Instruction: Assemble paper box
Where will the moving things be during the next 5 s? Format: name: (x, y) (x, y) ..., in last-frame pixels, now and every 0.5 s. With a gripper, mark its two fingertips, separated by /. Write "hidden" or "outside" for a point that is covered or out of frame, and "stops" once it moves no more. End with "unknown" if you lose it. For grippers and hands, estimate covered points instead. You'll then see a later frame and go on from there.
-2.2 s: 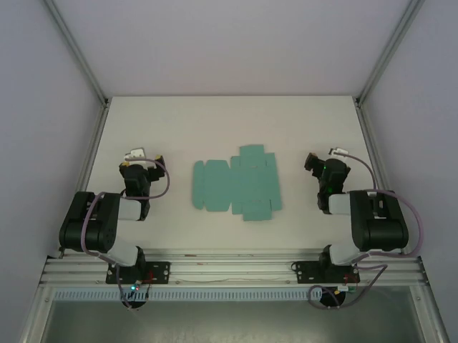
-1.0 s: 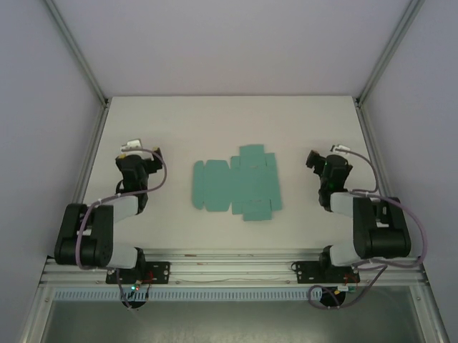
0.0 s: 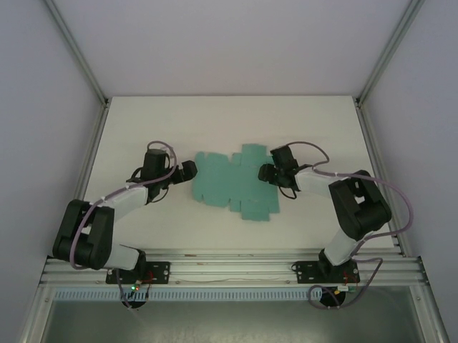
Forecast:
green paper box: (238, 182) (238, 181) (238, 175) (234, 148) (231, 137) (230, 137) (231, 161) (227, 182) (225, 191) stops
robot's left gripper: (175, 171)/(195, 167) (197, 174)/(209, 169) (211, 165)/(211, 165) (199, 139)/(199, 139) (196, 136)/(196, 136) (195, 138)/(195, 138) (172, 153)/(189, 145) (171, 168)/(190, 160) (179, 158)/(198, 152) (191, 151)/(209, 146) (205, 158)/(215, 154)
robot's right gripper: (259, 174)/(272, 175) (260, 170)/(270, 171) (261, 168)/(272, 169) (270, 149)/(282, 147) (273, 149)/(280, 147) (272, 147)/(273, 146) (269, 157)/(269, 157) (254, 169)/(254, 169) (243, 164)/(243, 164) (237, 161)/(237, 161) (238, 161)/(238, 161)

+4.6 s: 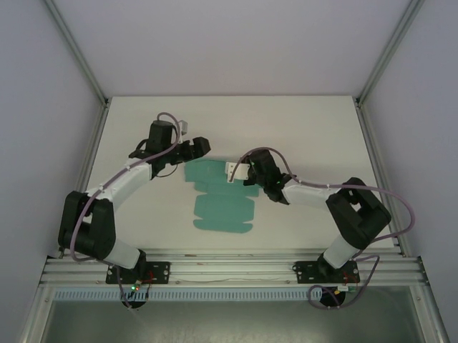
green paper box: (224, 193) (224, 192) (225, 192) (225, 191) (222, 186) (220, 185) (218, 184) (216, 183) (215, 183) (221, 185) (223, 186)
robot's left gripper: (195, 151)/(211, 146) (207, 159)/(217, 156) (215, 160)/(219, 158) (215, 159)/(222, 155) (172, 169)/(193, 162) (167, 181)/(187, 174) (185, 175)/(201, 173) (195, 171)/(204, 171) (201, 169)/(203, 170) (192, 173)/(206, 173) (161, 166)/(183, 161)

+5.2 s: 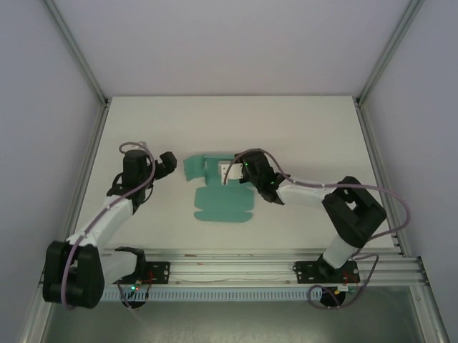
robot's left gripper: (152, 165)/(173, 156) (162, 161)/(182, 154) (188, 161)/(199, 159) (198, 170)/(210, 173) (204, 168)/(213, 171) (209, 166)/(212, 167) (210, 164)/(211, 164) (204, 167)/(211, 168) (208, 166)/(211, 166) (206, 164)/(208, 164) (202, 159)/(204, 159)
robot's right gripper: (232, 156)/(232, 156) (231, 156)/(231, 156) (231, 156)/(231, 156) (232, 156)/(232, 156) (232, 163)/(232, 163) (234, 164)/(234, 164) (235, 164)/(235, 164) (234, 165)/(234, 165) (234, 165)/(234, 165) (236, 169)/(238, 157) (250, 159)/(267, 141)

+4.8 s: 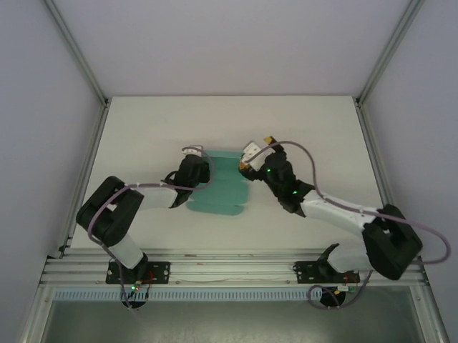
robot's right gripper: (243, 161)/(259, 139) (248, 159)/(255, 152) (246, 159)/(247, 159) (246, 164)/(246, 163) (246, 165)/(246, 165) (245, 166)/(245, 166) (245, 165)/(253, 157) (247, 139)/(271, 127) (239, 146)/(260, 134) (230, 148)/(251, 135) (249, 157)/(273, 146)

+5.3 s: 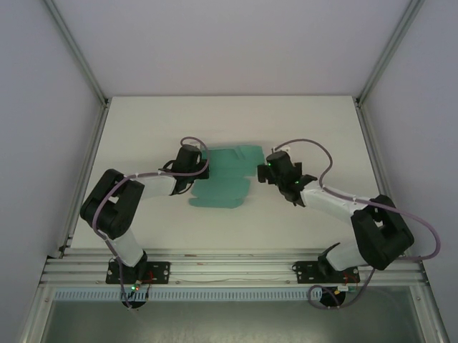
green paper box: (225, 174) (223, 174) (223, 174) (224, 174) (224, 175) (223, 176) (222, 176) (221, 176) (222, 175) (227, 175) (236, 173)
robot's right gripper: (261, 169)/(285, 162) (255, 173)/(278, 166) (241, 165)/(263, 157) (237, 162)/(259, 154) (256, 153)/(278, 144) (257, 162)/(267, 156) (240, 167)/(246, 161) (231, 166)/(239, 159) (228, 164)/(239, 157) (239, 162)/(245, 159) (249, 157)/(250, 156)

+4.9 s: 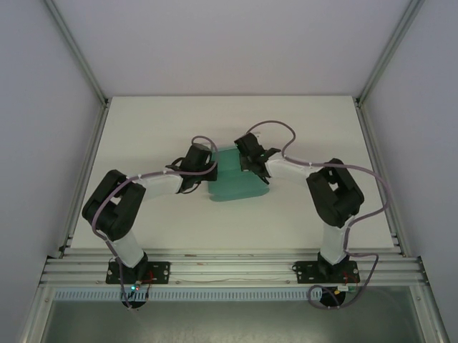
green paper box: (235, 174) (240, 171) (238, 171) (234, 173) (227, 186) (221, 200) (228, 191) (228, 189) (232, 196) stops
robot's left gripper: (215, 167)/(215, 167) (219, 166)/(220, 166) (219, 166)/(219, 166) (215, 165)/(216, 165) (223, 168)/(223, 168) (223, 183)/(223, 184) (226, 178)/(226, 179) (224, 171)/(226, 177) (226, 163)/(231, 184) (233, 151)/(242, 175) (167, 135)/(193, 137)
robot's right gripper: (248, 157)/(249, 157) (253, 155)/(254, 155) (250, 155)/(257, 154) (234, 152)/(257, 143) (262, 153)/(288, 148) (278, 161)/(305, 159) (282, 165)/(309, 163) (283, 167)/(310, 165) (280, 166)/(307, 163) (273, 168)/(299, 161) (241, 174)/(253, 156)

